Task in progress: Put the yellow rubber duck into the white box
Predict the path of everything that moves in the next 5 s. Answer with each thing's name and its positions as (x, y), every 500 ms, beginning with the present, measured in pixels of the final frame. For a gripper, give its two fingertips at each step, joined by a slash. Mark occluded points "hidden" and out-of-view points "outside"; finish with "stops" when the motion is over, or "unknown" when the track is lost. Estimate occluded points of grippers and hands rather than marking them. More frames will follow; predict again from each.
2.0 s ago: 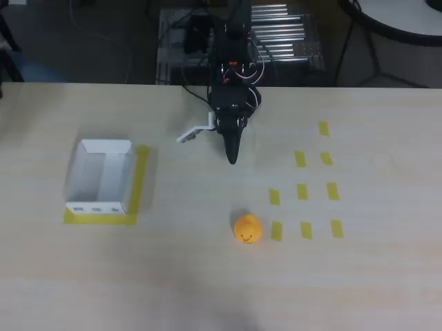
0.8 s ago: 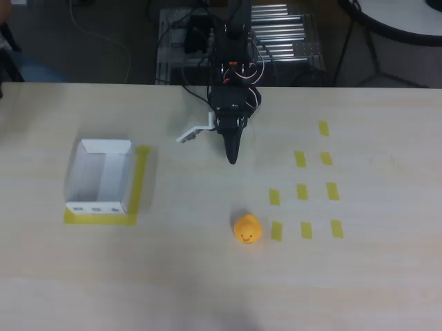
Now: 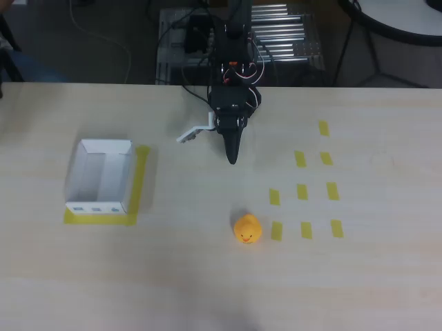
yellow rubber duck: (248, 229) (248, 229) (248, 229) (248, 229) (248, 229) (248, 229) (248, 229) (248, 229) (246, 228) (240, 226) (235, 223)
gripper: (233, 165)/(233, 165) (233, 165)/(233, 165) (233, 165)/(233, 165) (233, 165)/(233, 165) (228, 156)/(228, 156) (223, 153)/(226, 169) (232, 177)/(247, 212) (242, 204)/(262, 243) (244, 214)/(264, 252) (243, 221)/(256, 246) (241, 224)/(245, 235)

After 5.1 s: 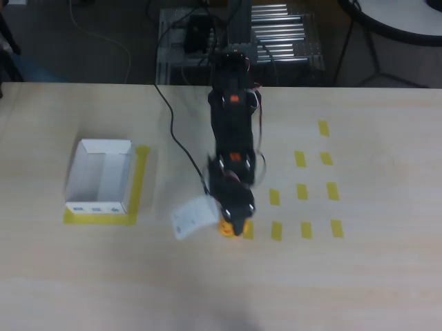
yellow rubber duck: (233, 223) (151, 153) (98, 137) (95, 164) (95, 169) (97, 179) stops
gripper: (235, 223)/(238, 233) (145, 136)/(141, 137) (90, 143)/(83, 144) (98, 167)/(92, 170) (99, 169)/(87, 178) (100, 169)/(81, 185) (102, 128)/(99, 128) (226, 150)/(226, 150) (237, 161)/(237, 161) stops

